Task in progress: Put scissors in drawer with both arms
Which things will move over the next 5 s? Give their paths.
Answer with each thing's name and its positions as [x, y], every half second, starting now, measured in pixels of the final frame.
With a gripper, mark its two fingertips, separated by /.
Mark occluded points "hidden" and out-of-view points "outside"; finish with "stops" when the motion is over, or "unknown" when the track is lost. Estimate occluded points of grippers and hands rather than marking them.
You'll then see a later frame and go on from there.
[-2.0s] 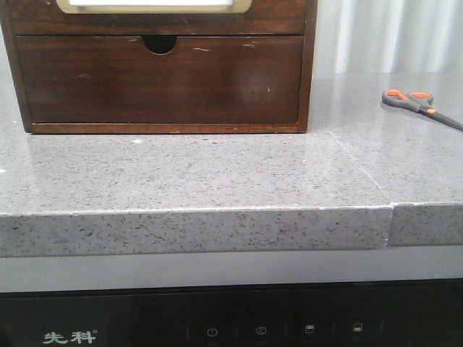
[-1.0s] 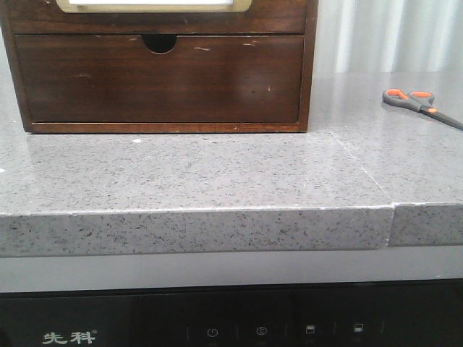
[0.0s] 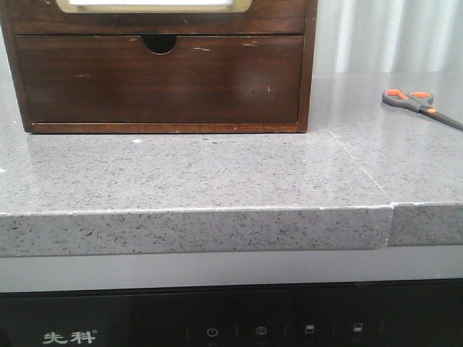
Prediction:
wooden drawer with white handle: [158, 13] [158, 13] [158, 13] [158, 13] [158, 13] [158, 13] [158, 13] [158, 13] [162, 16] [167, 23] [169, 31]
left gripper: outside outside outside outside outside [50, 40]/[43, 25] [93, 34]/[81, 0] [102, 18]/[97, 0] [66, 17]/[58, 1] [27, 30]/[18, 14] [22, 51]/[14, 35]

